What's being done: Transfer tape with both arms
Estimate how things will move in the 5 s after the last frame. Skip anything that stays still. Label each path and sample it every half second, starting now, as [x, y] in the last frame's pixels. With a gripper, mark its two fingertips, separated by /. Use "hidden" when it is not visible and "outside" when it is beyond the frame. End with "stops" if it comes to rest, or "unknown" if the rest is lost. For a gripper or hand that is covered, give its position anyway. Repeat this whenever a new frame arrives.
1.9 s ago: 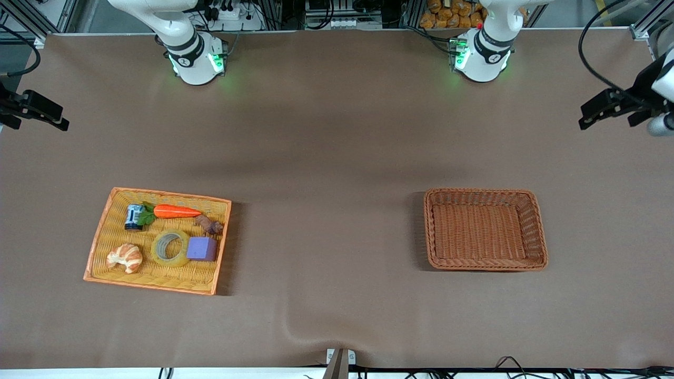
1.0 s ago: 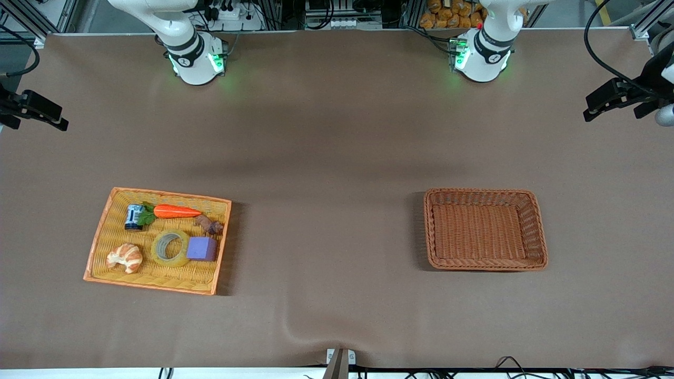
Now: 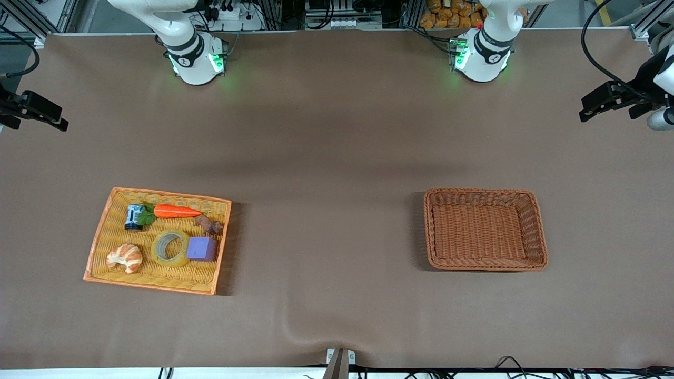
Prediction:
robot's right gripper: [21, 126]/[65, 127] [23, 128]/[67, 129] [52, 152]/[93, 152] [102, 190]/[138, 189] [126, 229]/[157, 229] [139, 233]/[165, 238] [145, 240]/[170, 247] [150, 243]/[170, 248] [158, 246]/[163, 247] [157, 246]/[163, 247] [151, 247]/[157, 248]

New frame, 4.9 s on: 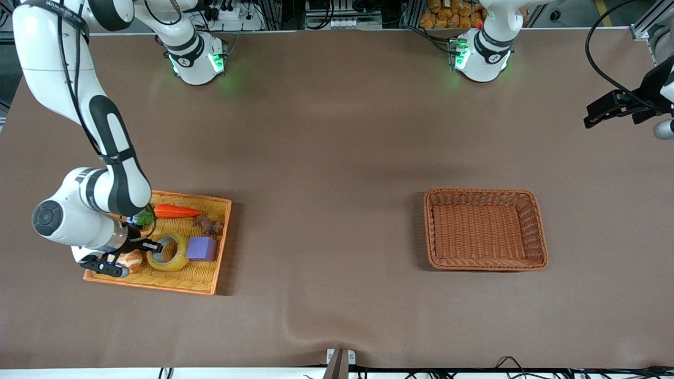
yellow tape roll: [167, 252] [172, 241] [176, 231] [214, 226] [256, 222] [301, 225] [343, 228] [349, 226] stops
robot's left gripper: [587, 125]/[632, 120] [583, 125]/[627, 121] [582, 126]/[627, 122] [582, 126]/[626, 122] [580, 126]/[625, 123] [573, 132]/[616, 129] [567, 140]/[610, 138] [561, 149]/[603, 147] [523, 165]/[563, 162] [449, 183]/[486, 178] [394, 200]/[427, 198]
robot's right gripper: [153, 247]/[159, 249] [141, 238]/[147, 240] [154, 227]/[160, 228] [186, 226]/[192, 229] [239, 212]/[246, 215] [292, 218]/[298, 221] [326, 222]/[332, 225] [332, 221]/[338, 223] [327, 217]/[345, 225] [315, 222]/[340, 234] [252, 229]/[282, 237]

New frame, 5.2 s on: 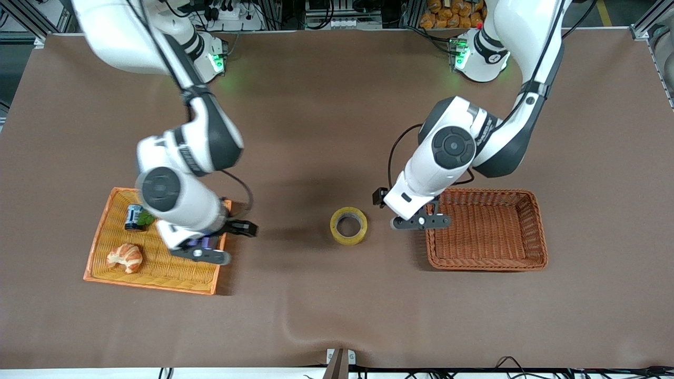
yellow tape roll: [349, 225] [349, 225] [349, 225] [349, 226] [355, 230] [391, 239] [444, 223] [479, 229] stops
robot's left gripper: [381, 205]/[414, 204] [348, 223]/[378, 222] [345, 225]/[373, 226] [352, 227]/[375, 229] [364, 233]/[370, 235] [404, 241]/[412, 242] [460, 221]/[467, 220] [491, 230]/[498, 228] [487, 235]/[504, 232] [504, 217]/[540, 210] [520, 163]/[561, 155]
robot's right gripper: [217, 227]/[249, 233] [135, 212]/[169, 214] [73, 170]/[111, 168] [38, 150]/[81, 146] [24, 138]/[69, 134] [24, 136]/[68, 136] stops

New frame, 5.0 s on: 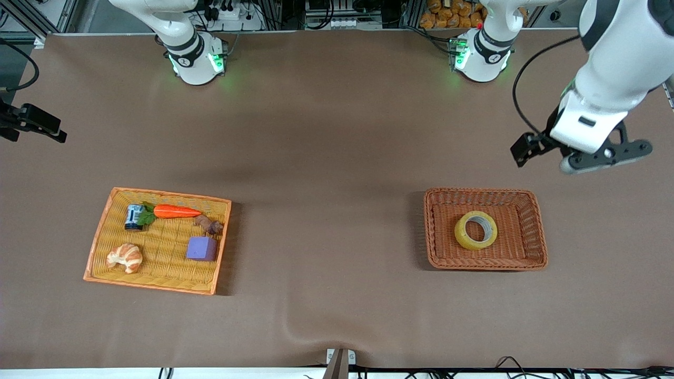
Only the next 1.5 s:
robot's left gripper: [520, 163]/[561, 154] [513, 139]/[554, 133] [536, 134]/[578, 134] [540, 135]/[583, 135]

